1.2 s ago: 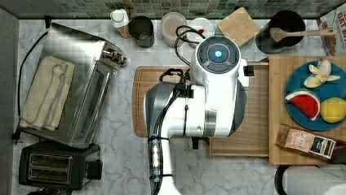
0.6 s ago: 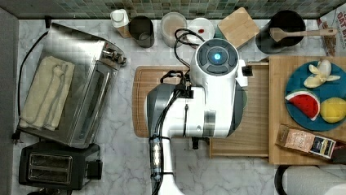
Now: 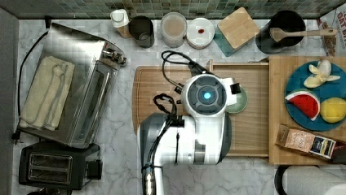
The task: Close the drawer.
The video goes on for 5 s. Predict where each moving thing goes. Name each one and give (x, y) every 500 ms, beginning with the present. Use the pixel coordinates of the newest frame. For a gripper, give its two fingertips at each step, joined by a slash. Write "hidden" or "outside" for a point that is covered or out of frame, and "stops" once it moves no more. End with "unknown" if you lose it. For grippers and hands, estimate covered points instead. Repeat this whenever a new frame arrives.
wooden drawer with black handle: (239, 109) (239, 109) (239, 109) (239, 109) (239, 109) (239, 109) (239, 109) (245, 109) (252, 109) (268, 109) (287, 109)
small green bowl: (233, 99) (233, 99) (233, 99) (233, 99) (233, 99) (233, 99) (233, 99) (239, 99) (247, 99) hidden hidden
gripper: (194, 100)/(190, 97) (176, 102)/(171, 101) (179, 108)/(174, 108) (172, 104)/(167, 104) (168, 113)/(164, 113) (173, 110)/(169, 110) (181, 106)/(177, 106) (195, 103)/(190, 104) (203, 102)/(199, 103) (219, 102)/(214, 103) (243, 104)/(239, 104)

